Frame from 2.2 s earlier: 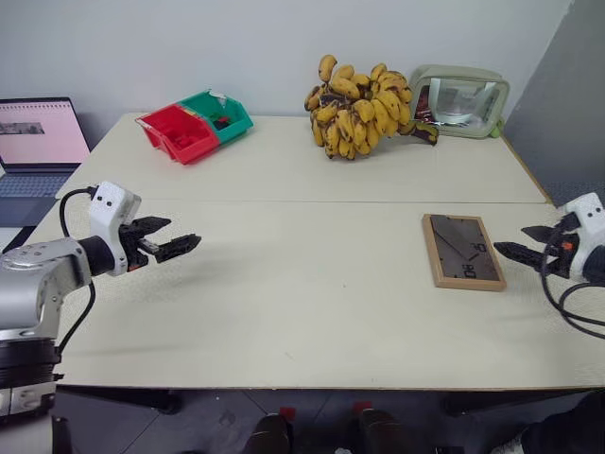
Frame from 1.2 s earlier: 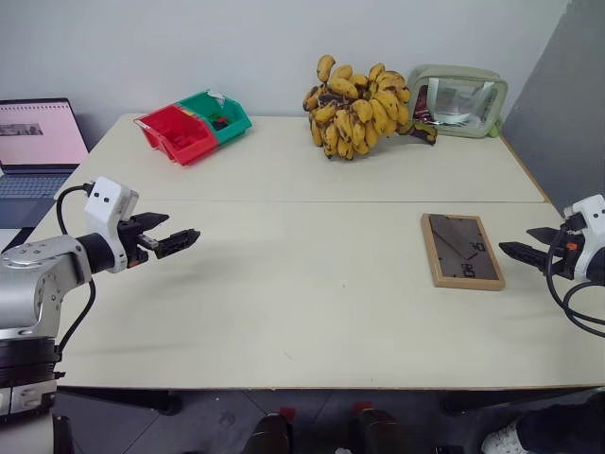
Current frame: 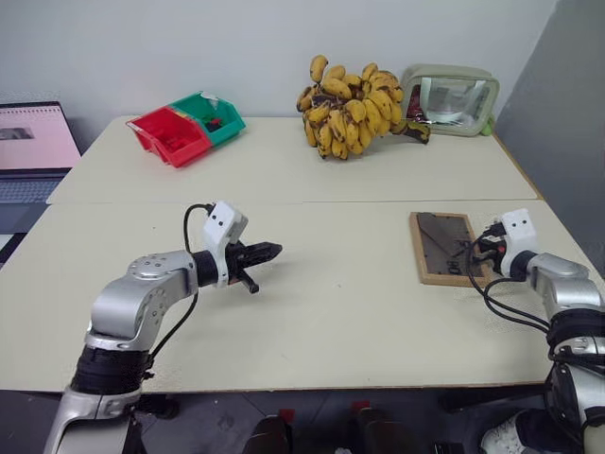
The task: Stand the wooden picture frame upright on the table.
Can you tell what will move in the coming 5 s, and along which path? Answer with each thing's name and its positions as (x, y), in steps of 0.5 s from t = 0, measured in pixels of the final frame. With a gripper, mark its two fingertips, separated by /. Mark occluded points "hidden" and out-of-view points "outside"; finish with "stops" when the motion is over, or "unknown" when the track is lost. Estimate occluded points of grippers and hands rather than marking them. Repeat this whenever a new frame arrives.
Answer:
wooden picture frame: (447, 249) (407, 256) (369, 265) (331, 275) (322, 277) (322, 277) (322, 277) (319, 282) (314, 287) (311, 280) (305, 249)
left gripper: (257, 290)/(283, 248) (236, 302)/(265, 257) (214, 309)/(248, 263) (196, 316)/(233, 268) (196, 315)/(235, 268) (218, 270)/(230, 257) (251, 277)/(260, 271) (283, 297)/(294, 287) (307, 308)/(318, 297) (307, 293)/(315, 287) (303, 264)/(309, 260)
right gripper: (472, 247)/(476, 243) (433, 254)/(437, 250) (396, 264)/(400, 260) (359, 274)/(363, 270) (355, 274)/(359, 271) (378, 265)/(382, 263) (371, 268)/(374, 265) (354, 270)/(357, 268) (340, 271)/(344, 268) (340, 271)/(344, 268) (348, 241)/(353, 235)

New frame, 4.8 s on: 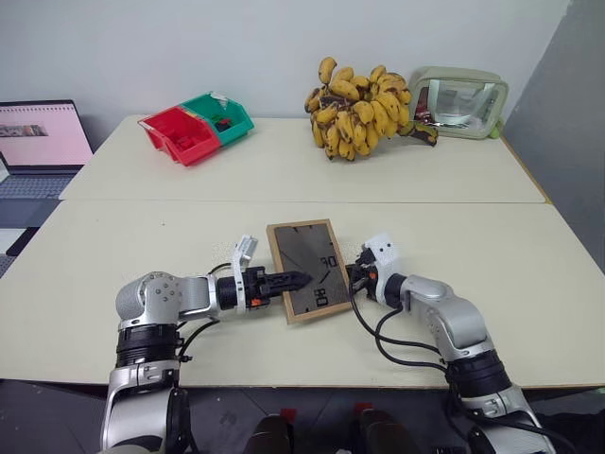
wooden picture frame: (309, 270) (300, 218) (302, 211) (304, 214) (302, 223) (314, 241) (320, 253) (323, 254) (321, 245) (305, 238) (289, 232)
left gripper: (306, 283)/(313, 278) (298, 236)/(303, 232) (301, 232)/(306, 227) (301, 235)/(306, 230) (296, 243)/(302, 239) (305, 259)/(311, 256) (309, 268)/(316, 266) (296, 262)/(304, 256) (276, 250)/(278, 235) (268, 259)/(251, 240) (260, 269)/(225, 246)
right gripper: (342, 270)/(346, 267) (357, 198)/(364, 186) (347, 202)/(354, 180) (346, 217)/(354, 189) (370, 229)/(381, 193) (351, 206)/(353, 221) (336, 207)/(342, 227) (339, 211)/(345, 221) (338, 218)/(343, 225) (317, 244)/(320, 242) (295, 270)/(298, 259)

